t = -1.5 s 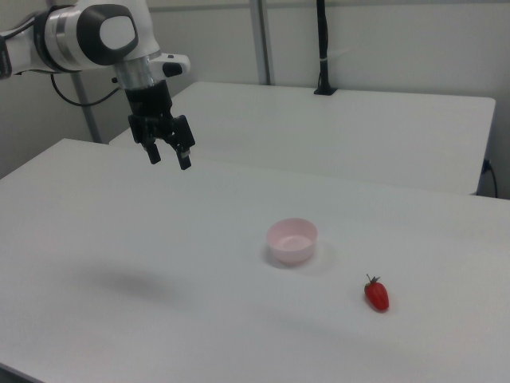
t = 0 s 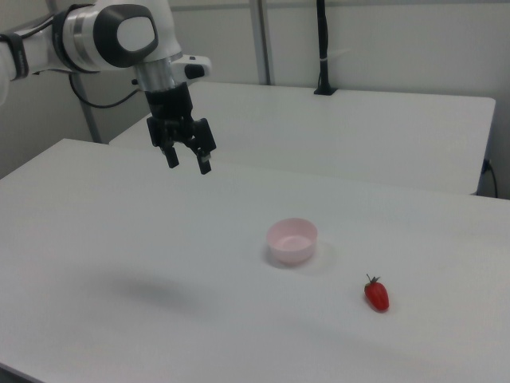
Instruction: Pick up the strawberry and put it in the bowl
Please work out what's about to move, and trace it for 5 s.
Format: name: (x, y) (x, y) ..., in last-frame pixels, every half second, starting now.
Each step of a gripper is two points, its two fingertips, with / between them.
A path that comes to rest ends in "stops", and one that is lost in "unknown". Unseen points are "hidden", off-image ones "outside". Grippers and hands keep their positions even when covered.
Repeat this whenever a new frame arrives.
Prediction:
red strawberry: (376, 295) (376, 295) (376, 295) (376, 295) (376, 295) (379, 293) (368, 272) (342, 243) (322, 245) (303, 247) (290, 248)
gripper: (208, 172)/(178, 167) (253, 179)/(221, 174) (311, 214)/(273, 208) (367, 251)/(321, 248) (390, 272)/(348, 273) (398, 293)/(362, 293) (387, 281)/(367, 280) (340, 227)/(323, 222) (293, 214)/(276, 208) (269, 192)/(238, 182) (195, 158)/(162, 152)

